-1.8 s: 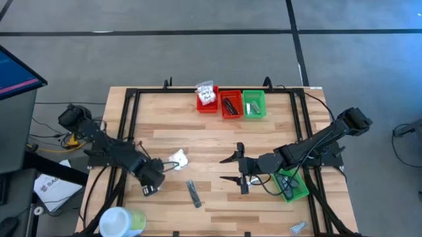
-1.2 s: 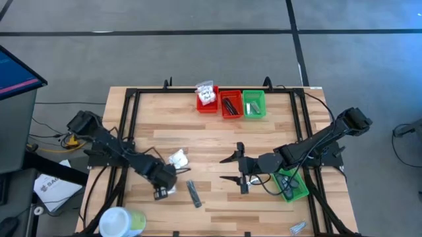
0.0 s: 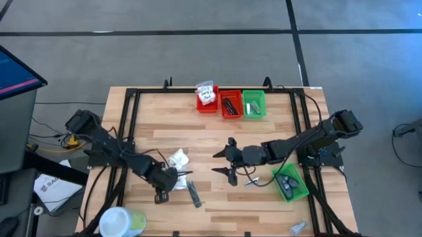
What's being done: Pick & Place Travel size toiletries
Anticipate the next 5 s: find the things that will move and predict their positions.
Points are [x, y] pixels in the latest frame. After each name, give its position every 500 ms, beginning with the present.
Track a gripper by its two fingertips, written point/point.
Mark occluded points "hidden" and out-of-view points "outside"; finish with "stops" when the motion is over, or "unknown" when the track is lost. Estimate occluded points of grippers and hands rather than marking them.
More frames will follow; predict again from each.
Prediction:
clear packet of white cotton items: [178, 180] [185, 175] [198, 161] [198, 161] [195, 165] [192, 168] [191, 170] [193, 170] stops
clear packet of white cotton pads: [178, 159] [179, 158] [183, 147] stops
robot's left gripper: [168, 189]/[168, 189] [175, 179]/[175, 180] [189, 163]/[189, 163] [201, 166]/[201, 166] [189, 175]/[189, 175] [177, 165]/[177, 165] [194, 158]/[194, 158] [192, 171]/[192, 171] [184, 172]/[184, 172] [185, 175]/[185, 175] [189, 175]/[189, 176]

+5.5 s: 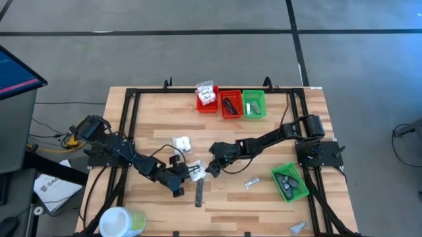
clear packet of white cotton items: [196, 170] [197, 170] [197, 170] [205, 170] [220, 167] [216, 174] [206, 174] [213, 174] [216, 176] [215, 175] [213, 173]
robot's left gripper: [189, 177]/[189, 177] [189, 178]/[189, 178] [190, 178]/[190, 178] [191, 176]/[191, 178] [196, 161]/[196, 171] [205, 158]/[202, 170] [195, 158]/[186, 170] [203, 155]/[199, 166] [209, 163]/[204, 173] [212, 161]/[207, 172] [211, 165]/[207, 174]
robot's right gripper: [205, 170]/[210, 165] [203, 172]/[208, 166] [206, 169]/[206, 169] [210, 167]/[210, 167] [223, 168]/[223, 168] [221, 175]/[221, 175] [208, 173]/[208, 173] [216, 176]/[216, 176] [215, 175]/[215, 175] [215, 177]/[215, 177] [213, 173]/[213, 173]

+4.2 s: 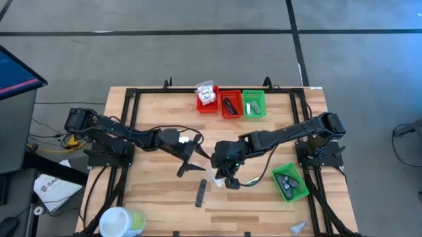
clear packet of white cotton items: [216, 176] [214, 174] [212, 172] [209, 170] [210, 157] [209, 124] [208, 100] [207, 92] [208, 93] [209, 95] [209, 96]
robot's left gripper: [210, 160]/[206, 171] [212, 164]/[207, 174] [210, 166]/[207, 174] [208, 167]/[208, 168] [209, 156]/[209, 156] [207, 120]/[207, 120] [205, 94]/[205, 95] [207, 88]/[207, 88] [205, 87]/[205, 87] [208, 89]/[208, 89] [207, 90]/[208, 90]
robot's right gripper: [216, 177]/[216, 177] [215, 177]/[215, 177] [212, 171]/[212, 171] [211, 170]/[211, 170] [213, 176]/[212, 173] [214, 176]/[213, 171] [215, 169]/[213, 163] [226, 163]/[224, 157] stops

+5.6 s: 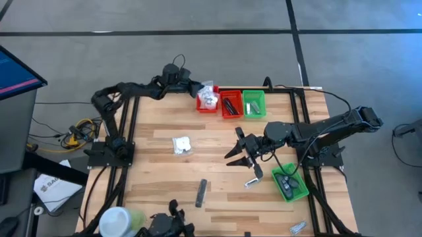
clear packet of white cotton pads: [182, 145] [182, 145] [182, 145] [182, 145] [182, 145] [182, 145] [183, 145] [184, 145] [186, 145] [190, 156] [195, 144]
robot's left gripper: [203, 85]/[205, 87] [206, 103]/[206, 104] [209, 103]/[209, 103] [205, 100]/[205, 100] [189, 129]/[189, 129] [180, 144]/[181, 147] [178, 149]/[179, 158] [180, 151]/[180, 152] [183, 150]/[183, 150] [185, 154]/[185, 154] [186, 151]/[186, 151]

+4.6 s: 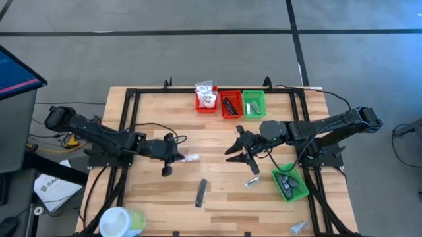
clear packet of white cotton pads: [191, 158] [196, 140] [200, 110] [205, 99] [205, 97] [205, 97] [206, 98] stops
robot's left gripper: [185, 157]/[185, 157] [187, 145]/[187, 145] [191, 109]/[191, 109] [203, 101]/[203, 101] [201, 96]/[201, 96] [200, 99]/[200, 99] [200, 102]/[200, 102] [200, 99]/[201, 100] [203, 99]/[206, 109] [195, 160]/[195, 161] [199, 186]/[199, 186]
robot's right gripper: [226, 160]/[224, 155] [226, 161]/[225, 155] [226, 161]/[225, 156] [227, 162]/[226, 156] [228, 162]/[227, 157] [228, 162]/[227, 156] [228, 162]/[227, 156] [228, 162]/[227, 156] [230, 163]/[229, 158] [227, 177]/[226, 172] [216, 179]/[215, 176]

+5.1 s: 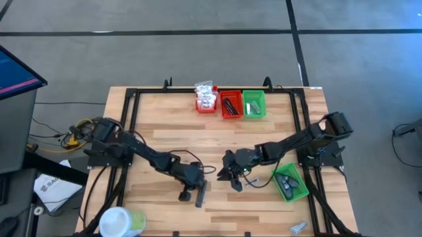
wrapped black comb: [201, 193] [206, 182] [210, 167] [210, 167] [213, 167] [222, 164] [229, 161] [228, 162] [227, 164] stops
robot's left gripper: [201, 189]/[201, 189] [206, 178]/[206, 178] [210, 168]/[210, 168] [208, 177]/[208, 177] [206, 178]/[206, 178] [223, 175]/[223, 175] [232, 162]/[232, 162] [228, 150]/[228, 150] [222, 152]/[222, 152] [218, 157]/[218, 157] [218, 157]/[218, 157]
robot's right gripper: [217, 179]/[217, 176] [221, 182]/[221, 181] [220, 174]/[220, 174] [220, 170]/[220, 170] [220, 171]/[220, 171] [232, 163]/[232, 163] [239, 156]/[239, 156] [238, 155]/[238, 155] [237, 162]/[237, 162] [229, 175]/[229, 175] [228, 180]/[228, 180]

